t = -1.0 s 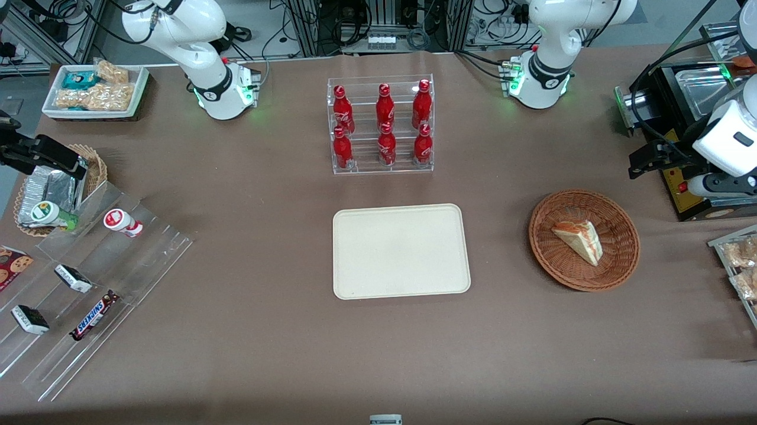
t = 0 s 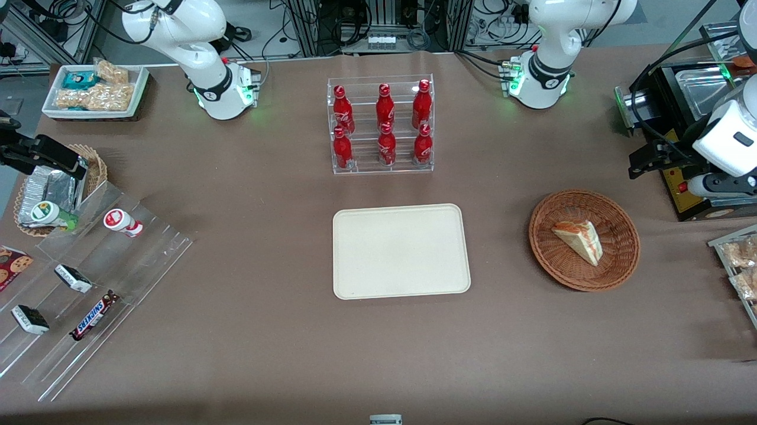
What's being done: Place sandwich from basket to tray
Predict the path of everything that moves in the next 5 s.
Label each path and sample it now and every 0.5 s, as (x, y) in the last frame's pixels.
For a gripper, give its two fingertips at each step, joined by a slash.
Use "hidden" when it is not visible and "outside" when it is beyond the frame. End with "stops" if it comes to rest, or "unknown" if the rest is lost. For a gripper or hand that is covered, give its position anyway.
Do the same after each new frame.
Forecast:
triangular sandwich: (581, 241) (581, 241) (581, 241) (581, 241) (581, 241) (581, 241) (580, 240) (549, 240) (477, 243) (429, 247) (404, 251)
gripper: (632, 175)/(681, 175) (631, 183)/(679, 181) (600, 217)/(640, 213) (584, 225)/(617, 213) (587, 237)/(605, 214) (580, 243)/(594, 217) (579, 241)/(584, 230) (566, 236)/(571, 229) (475, 232)/(482, 228) (415, 236)/(420, 235) (404, 239)/(409, 237)

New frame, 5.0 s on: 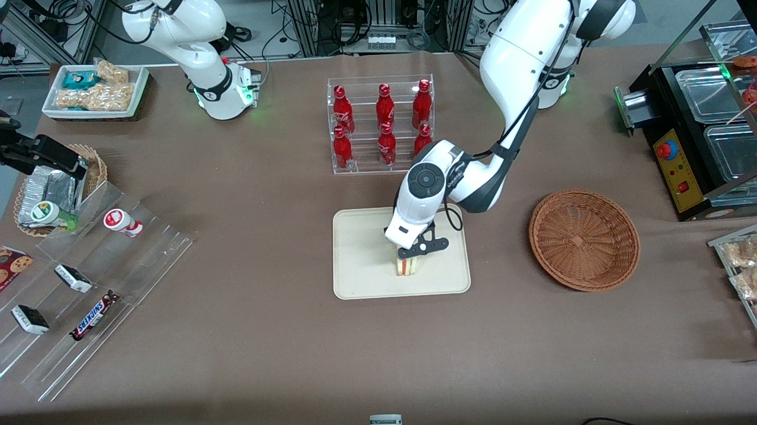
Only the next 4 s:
gripper: (404, 239)/(409, 238) (389, 246)/(412, 240) (414, 237)/(449, 227) (500, 250)/(536, 240) (582, 226)/(622, 219) (625, 197)/(669, 193) (622, 187)/(670, 189) (611, 178)/(661, 182) (609, 178)/(658, 182)

